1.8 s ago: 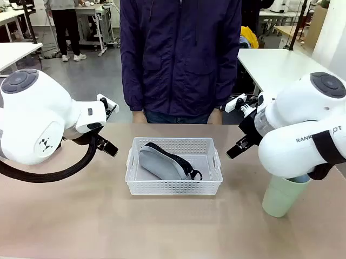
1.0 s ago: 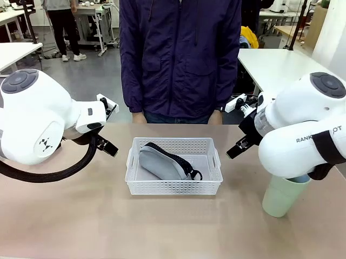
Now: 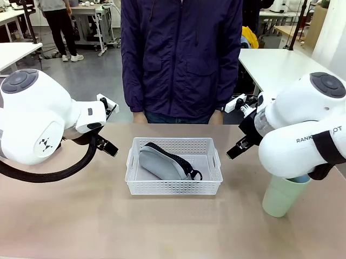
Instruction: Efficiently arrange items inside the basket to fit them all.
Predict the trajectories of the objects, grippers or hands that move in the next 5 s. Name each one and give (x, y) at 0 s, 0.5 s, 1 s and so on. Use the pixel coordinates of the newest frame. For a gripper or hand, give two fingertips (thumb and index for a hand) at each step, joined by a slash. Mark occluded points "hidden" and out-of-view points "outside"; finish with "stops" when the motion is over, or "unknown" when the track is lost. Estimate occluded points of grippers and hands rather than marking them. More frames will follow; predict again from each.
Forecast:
gray pencil pouch with black zipper: (167, 162) (167, 162) (167, 162) (167, 162) (167, 162) (173, 151) (198, 161) stops
hand on the left: (148, 130)/(143, 138) (148, 130)/(143, 138) (147, 130)/(143, 138) (149, 120)/(147, 127) (151, 124)/(146, 134) (160, 128)/(158, 138) (194, 125)/(191, 140) (182, 117)/(180, 125) (164, 122)/(161, 130) (146, 127)/(142, 135) (131, 132)/(127, 139)
hand on the right: (208, 131)/(212, 139) (208, 131)/(212, 139) (207, 130)/(211, 138) (200, 118)/(200, 126) (176, 131)/(181, 139) (164, 133)/(176, 135) (195, 146)/(204, 152) (196, 127)/(202, 135) (196, 128)/(202, 136) (197, 130)/(202, 138) (198, 131)/(202, 139)
robot's left gripper: (114, 154)/(95, 142) (120, 135)/(101, 123) (83, 111)/(64, 113) outside outside outside outside stops
robot's right gripper: (247, 143)/(229, 155) (253, 128)/(235, 141) (290, 116)/(275, 117) outside outside outside outside outside outside (344, 140)/(321, 132) (344, 139)/(321, 131)

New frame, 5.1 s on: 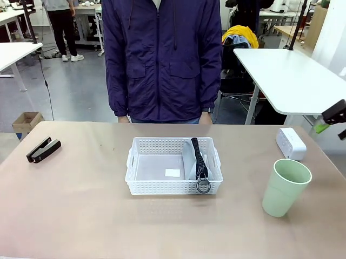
white rectangular speaker: (291, 144) (291, 144) (291, 144) (291, 144) (291, 144) (291, 144) (291, 144) (292, 144) (296, 134) (320, 120) (315, 113)
hand on the left: (131, 132)/(127, 139) (137, 132)/(132, 139) (151, 133)/(147, 140) (148, 133)/(144, 140) (146, 133)/(141, 140) stops
hand on the right: (198, 131)/(202, 139) (203, 132)/(207, 140) (217, 132)/(221, 140) (214, 132)/(218, 140) (211, 133)/(215, 140) stops
robot's right gripper: (338, 139)/(315, 131) (315, 138)/(291, 132) (314, 136)/(289, 132) (311, 136)/(287, 133) (304, 146)/(281, 143) (302, 149)/(280, 147) (298, 150)/(285, 149) (297, 150)/(285, 149) (300, 142)/(287, 141) (328, 121)/(314, 119) (342, 129)/(327, 126)

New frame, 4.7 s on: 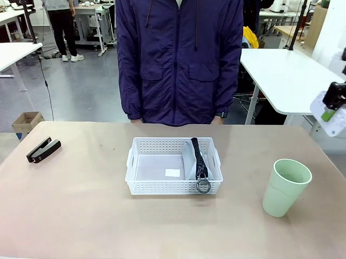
white rectangular speaker: (331, 113) (305, 114) (279, 114) (235, 122) (184, 137) (173, 145) (171, 155) (171, 161) (165, 163) stops
hand on the left: (144, 133)/(139, 140) (144, 133)/(140, 140) (144, 133)/(140, 140) (144, 133)/(140, 140) (145, 133)/(140, 140) (145, 133)/(141, 140) (146, 133)/(142, 140) (146, 133)/(141, 140) (145, 132)/(141, 139) (145, 132)/(141, 139) (151, 119)/(150, 126)
hand on the right: (210, 133)/(214, 140) (210, 133)/(214, 140) (211, 133)/(214, 141) (211, 133)/(215, 141) (211, 133)/(215, 141) (212, 133)/(215, 141) (212, 133)/(216, 141) (212, 133)/(215, 141) (211, 133)/(214, 141) (207, 132)/(210, 140) (193, 116)/(191, 126)
robot's right gripper: (339, 124)/(325, 121) (341, 128)/(326, 125) (318, 120)/(303, 119) (237, 123)/(224, 129) (183, 144)/(173, 150) (178, 145)/(169, 151) (176, 156)/(168, 162) (179, 158)/(168, 169) (181, 156)/(169, 168) (185, 142)/(172, 153) (238, 97)/(225, 98)

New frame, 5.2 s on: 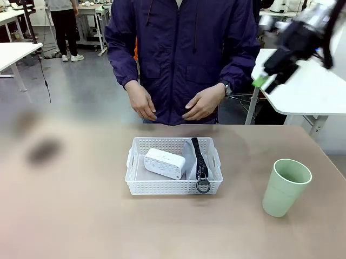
white rectangular speaker: (165, 163) (165, 163) (165, 167) (179, 163) stops
hand on the left: (155, 111)/(156, 119) (159, 128)/(146, 152) (162, 137)/(146, 159) (181, 127)/(177, 146) (165, 113)/(165, 121) (147, 113)/(147, 117) (131, 131)/(127, 139) (129, 132)/(125, 139) (133, 132)/(128, 139) (143, 130)/(138, 137) (150, 129)/(145, 137)
hand on the right: (187, 107)/(183, 117) (173, 141)/(183, 161) (174, 145)/(184, 165) (171, 154)/(176, 172) (186, 122)/(186, 133) (196, 112)/(195, 119) (196, 131)/(200, 139) (197, 132)/(201, 139) (199, 132)/(203, 139) (205, 131)/(209, 139) (210, 132)/(214, 139)
robot's left gripper: outside outside outside outside outside outside outside (14, 132)/outside (16, 133)/outside (24, 138)/outside (29, 138)/(5, 135)
robot's right gripper: (266, 94)/(255, 87) (325, 115)/(319, 90) (331, 127)/(337, 98) (334, 123)/(340, 94) stops

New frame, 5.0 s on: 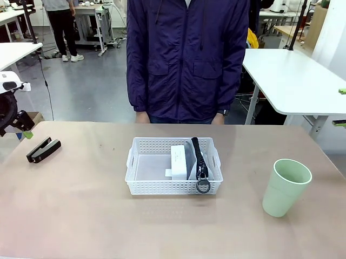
black stapler: (44, 150) (44, 150) (44, 150) (44, 150) (44, 150) (44, 150) (44, 150) (42, 149) (40, 148) (36, 145) (11, 147)
robot's left gripper: (29, 138)/(5, 135) (32, 136)/(9, 132) (30, 140)/(15, 129) (35, 144)/(20, 134) (45, 154)/(30, 145) (47, 155)/(33, 148) (48, 154)/(37, 149) (47, 154)/(41, 151) (46, 154)/(40, 150) (43, 151)/(37, 147) (17, 151)/(11, 148)

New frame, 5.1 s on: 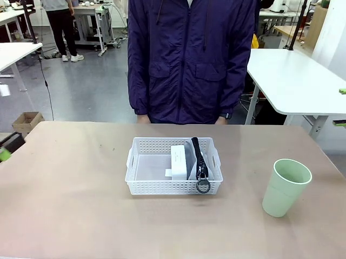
black stapler: (5, 148) (0, 140) (2, 137) (29, 134) (104, 135) (150, 138) (151, 141) (152, 144) (151, 159) (155, 166) (156, 169)
robot's left gripper: (8, 158)/(3, 154) outside outside (46, 141)/(42, 135) (146, 141)/(140, 135) (157, 144)/(150, 139) (158, 147)/(151, 142) (158, 148)/(151, 143) (158, 164)/(151, 159) (161, 171)/(153, 167) (164, 169)/(151, 163)

